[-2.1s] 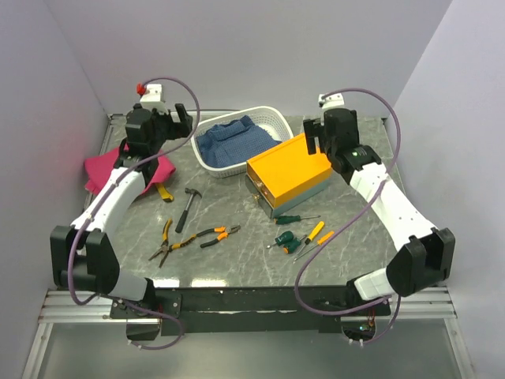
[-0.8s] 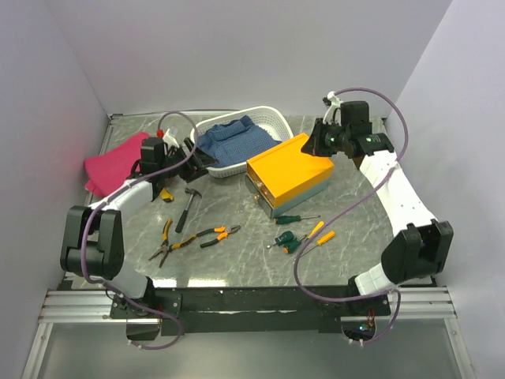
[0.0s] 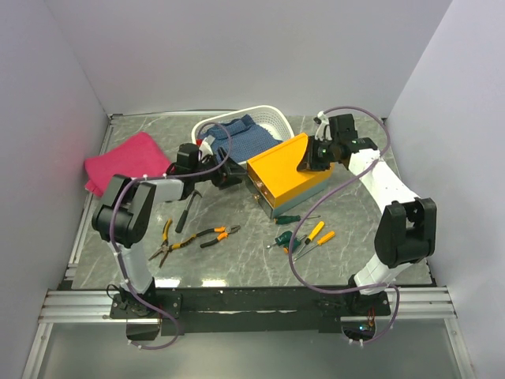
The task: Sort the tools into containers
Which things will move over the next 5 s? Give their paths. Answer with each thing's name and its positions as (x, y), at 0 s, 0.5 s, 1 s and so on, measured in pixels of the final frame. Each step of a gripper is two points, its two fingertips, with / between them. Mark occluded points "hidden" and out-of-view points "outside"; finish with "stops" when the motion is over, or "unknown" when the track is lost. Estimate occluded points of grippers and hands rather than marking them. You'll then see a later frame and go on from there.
clear upper drawer: (276, 180) (276, 180) (276, 180) (273, 182) (258, 190) (250, 193) stops
robot's left gripper: (242, 181)/(249, 173) (252, 184)/(258, 178) (254, 185)/(260, 179) (258, 186)/(260, 184) (237, 195)/(239, 193) (223, 202)/(231, 196) (196, 204)/(209, 204) (162, 177)/(187, 185) (147, 176)/(171, 177) (132, 179)/(156, 177) (136, 174)/(158, 173)
robot's right gripper: (298, 168)/(298, 168) (299, 169)/(299, 169) (300, 169)/(300, 169) (301, 169)/(301, 169) (304, 167)/(304, 167) (305, 167)/(305, 167) (308, 164)/(308, 164) (314, 197)/(323, 184) (328, 236)/(326, 223) (331, 239)/(328, 230) (332, 241)/(331, 239)

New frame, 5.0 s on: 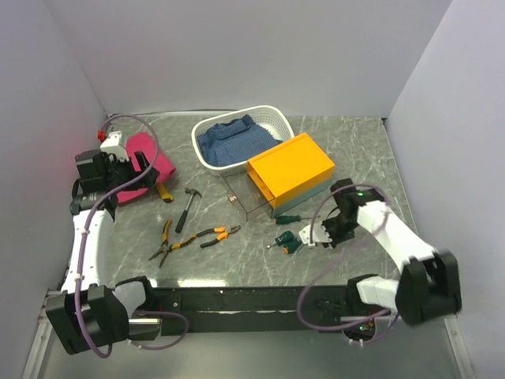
orange-handled screwdriver: hidden hidden (243, 184) (244, 182) (252, 190) stops
yellow and black screwdriver: (309, 238) (309, 238) (309, 238) (309, 238) (309, 238) (309, 238) (309, 238) hidden hidden (253, 174) (243, 183)
stubby green screwdriver with orange cap: (294, 245) (294, 245) (294, 245) (294, 245) (294, 245) (294, 245) (292, 243) (287, 237) stops
stubby green screwdriver: (282, 239) (282, 239) (282, 239) (282, 239) (282, 239) (282, 239) (280, 237) (274, 232) (270, 230) stops
robot's left gripper: (136, 173)/(158, 172) (147, 180)/(167, 178) (147, 176)/(167, 175) (149, 177)/(168, 175) (151, 176)/(170, 174) (154, 176)/(172, 174) (152, 176)/(171, 173) (151, 172)/(170, 169) (150, 169)/(169, 166) stops
robot's right gripper: (333, 240)/(332, 237) (301, 207)/(301, 203) (248, 191)/(248, 188) (255, 196)/(259, 189) (275, 206)/(279, 191) (314, 242)/(310, 227) (318, 236)/(313, 224) (321, 236)/(319, 233) (321, 221)/(319, 217) (255, 187)/(255, 183) (253, 191)/(254, 188)

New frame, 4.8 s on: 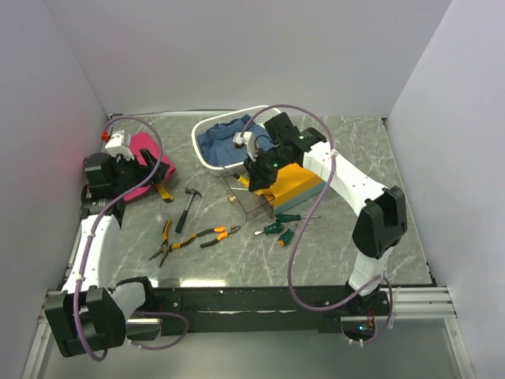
yellow and black screwdriver: (239, 178) (250, 193) stops
stubby green screwdriver with orange cap: (287, 236) (287, 236) (287, 236) (287, 236) hidden hidden hidden hidden hidden (245, 201) (245, 201)
robot's left gripper: (148, 167)/(168, 165) (148, 169)/(168, 167) (144, 167)/(165, 166) (140, 171)/(162, 169) (138, 173)/(158, 169) (138, 168)/(158, 165) (139, 167)/(159, 164) (139, 166)/(158, 163) (140, 169)/(159, 166) stops
robot's right gripper: (249, 189)/(250, 186) (255, 192)/(259, 182) (299, 244)/(292, 228) (298, 242)/(289, 230) (289, 245)/(280, 236) (291, 250)/(285, 242) (263, 201)/(261, 189) (242, 190)/(244, 181) (255, 201)/(258, 188) (284, 245)/(280, 231) (276, 237)/(272, 224)

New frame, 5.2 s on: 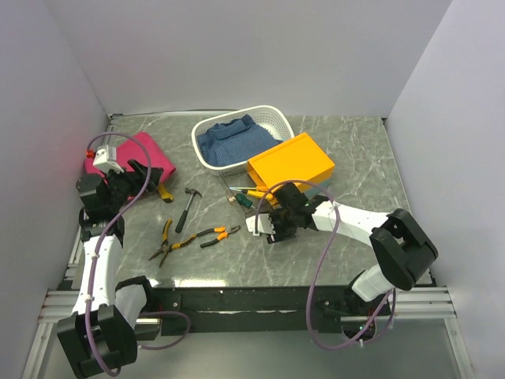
long green screwdriver: hidden hidden hidden (296, 219) (296, 219) (296, 219) hidden hidden hidden (267, 177) (243, 184)
robot's right gripper: (276, 236)/(272, 223) (279, 239)/(275, 229) (283, 229)/(280, 217) (256, 199)/(257, 187) (271, 211)/(272, 194) (291, 226)/(290, 215) (288, 225)/(287, 214) (292, 232)/(289, 223) (288, 239)/(286, 232) (249, 165)/(250, 156) (228, 183)/(229, 176)

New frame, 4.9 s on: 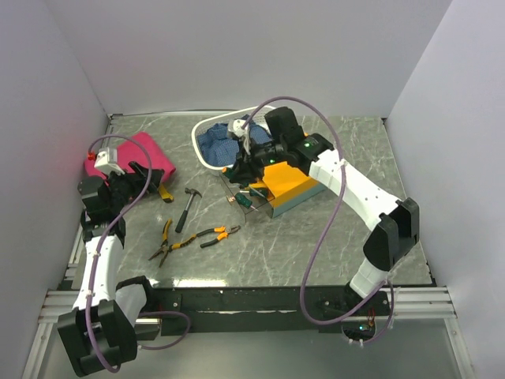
clear upper drawer: (250, 193) (250, 193) (250, 193) (250, 193) (250, 193) (255, 191) (266, 186) (277, 180) stops
yellow and black screwdriver: (254, 191) (254, 191) (254, 191) (256, 190) (256, 190) (260, 190) (266, 190) hidden hidden hidden hidden
stubby green screwdriver with orange cap: (245, 201) (245, 201) (245, 201) (245, 201) (245, 201) (250, 200) (259, 197) hidden hidden hidden hidden
stubby green screwdriver: (255, 193) (255, 193) (255, 190) (255, 186) (255, 186) (258, 185) (264, 183) hidden hidden hidden hidden
long green screwdriver: (244, 182) (241, 190) (245, 196) (248, 193) (248, 193) (252, 191) (261, 188) hidden hidden hidden hidden
robot's left gripper: (144, 173)/(162, 170) (144, 174)/(162, 170) (145, 173)/(163, 169) (184, 169)/(190, 170) (215, 185)/(215, 185) (230, 193)/(230, 193) (244, 187)/(244, 187) (256, 180)/(256, 180) (243, 179)/(252, 184) (233, 188)/(245, 196) (246, 191)/(255, 204)
robot's right gripper: (229, 180)/(230, 173) (229, 190)/(230, 183) (234, 196)/(236, 181) (245, 154)/(250, 142) (280, 147)/(280, 147) (285, 160)/(285, 160) (284, 162)/(284, 162) (282, 162)/(282, 162) (281, 162)/(281, 162) stops

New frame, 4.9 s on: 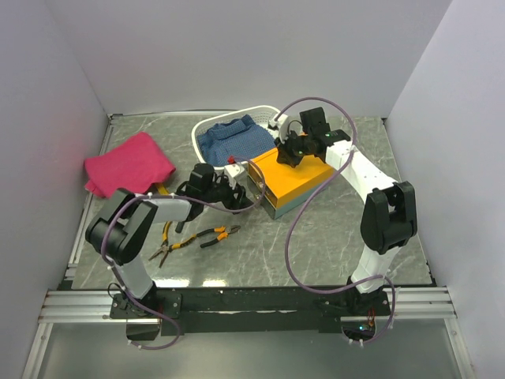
clear lower drawer: (275, 193) (275, 193) (275, 193) (269, 196) (257, 204) stops
yellow and black needle-nose pliers: (170, 244) (170, 244) (170, 244) (170, 244) (170, 244) (170, 244) (170, 244) (169, 245) (168, 244) (192, 201) (227, 187)
robot's left gripper: (244, 190)/(253, 203) (254, 189)/(263, 203) (255, 192)/(262, 202) (251, 198)/(256, 206) (235, 209)/(241, 216) (208, 198)/(224, 205) (174, 210)/(185, 224) (182, 227)/(188, 240) (185, 240)/(186, 242) (206, 190)/(206, 190) (246, 167)/(246, 167)
robot's right gripper: (277, 163)/(277, 163) (277, 163)/(277, 163) (277, 163)/(277, 163) (277, 163)/(277, 163) (277, 163)/(277, 163) (277, 163)/(277, 163) (279, 167)/(279, 167) (286, 175)/(290, 170) (291, 174)/(295, 169) (296, 174)/(299, 171) (302, 175)/(305, 172)

